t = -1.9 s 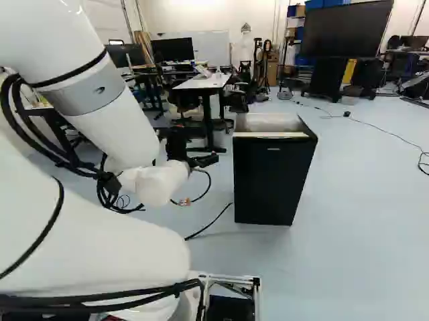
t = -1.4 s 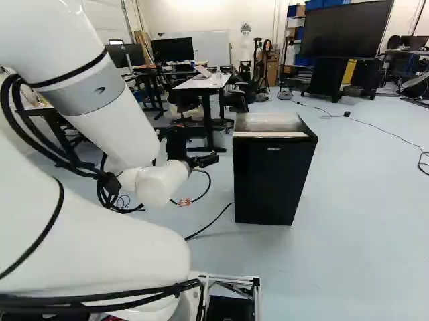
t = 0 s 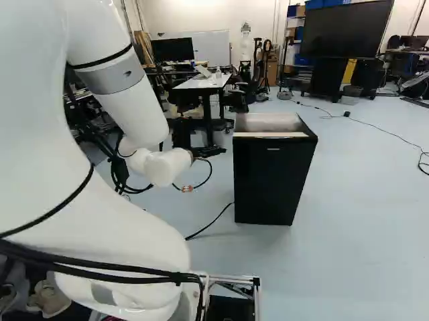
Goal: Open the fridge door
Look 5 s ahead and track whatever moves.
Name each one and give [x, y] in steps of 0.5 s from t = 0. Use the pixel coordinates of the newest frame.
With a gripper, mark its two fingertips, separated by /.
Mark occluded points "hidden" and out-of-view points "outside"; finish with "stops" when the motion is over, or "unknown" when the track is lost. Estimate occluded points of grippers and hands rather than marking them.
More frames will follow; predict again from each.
robot's right gripper: [188, 146]/[216, 147] [191, 142]/[218, 146] [197, 138]/[222, 144] [205, 140]/[228, 148] [214, 142]/[235, 153] [220, 145]/[240, 157] [223, 145]/[241, 158] [221, 143]/[238, 157] [217, 145]/[232, 158] [221, 144]/[235, 157] [225, 143]/[239, 157]

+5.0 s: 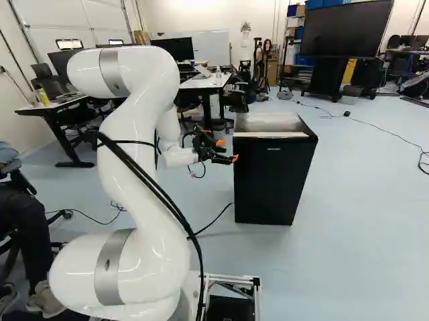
black mini fridge door: [271, 179] [271, 179] [271, 179] [271, 179] [273, 184] [280, 189] [285, 194] [288, 198] [289, 199] stops
robot's right gripper: [225, 143]/[239, 157] [229, 143]/[242, 157] [233, 143]/[246, 158] [237, 144]/[250, 159] [245, 151]/[257, 168] [255, 161]/[265, 181] [265, 173]/[271, 197] [274, 188]/[275, 217] [275, 194]/[275, 223] [264, 191]/[267, 219] [256, 184]/[261, 210]

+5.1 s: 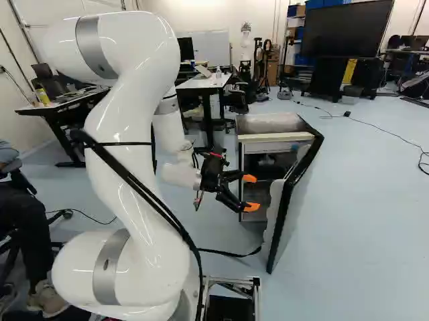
black mini fridge door: [290, 201] [290, 201] [290, 201] [290, 201] [290, 201] [290, 201] [297, 204] [307, 207] [317, 210] [324, 211] [325, 211]
robot's right gripper: [256, 182]/[261, 208] [257, 176]/[261, 202] [259, 172]/[262, 198] [269, 170]/[270, 197] [281, 167]/[282, 194] [295, 168]/[296, 196] [308, 172]/[309, 200] [321, 176]/[323, 207] [337, 180]/[339, 213] [353, 184]/[356, 219] [352, 186]/[356, 221]

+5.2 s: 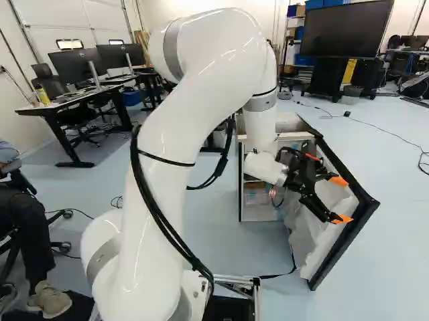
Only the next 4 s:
robot's right gripper: [347, 187]/[352, 222] [331, 184]/[341, 218] [312, 178]/[329, 210] [307, 177]/[324, 207] [298, 171]/[317, 198] [279, 161]/[301, 184] [252, 151]/[277, 167] [221, 147]/[248, 157] [200, 149]/[229, 154]

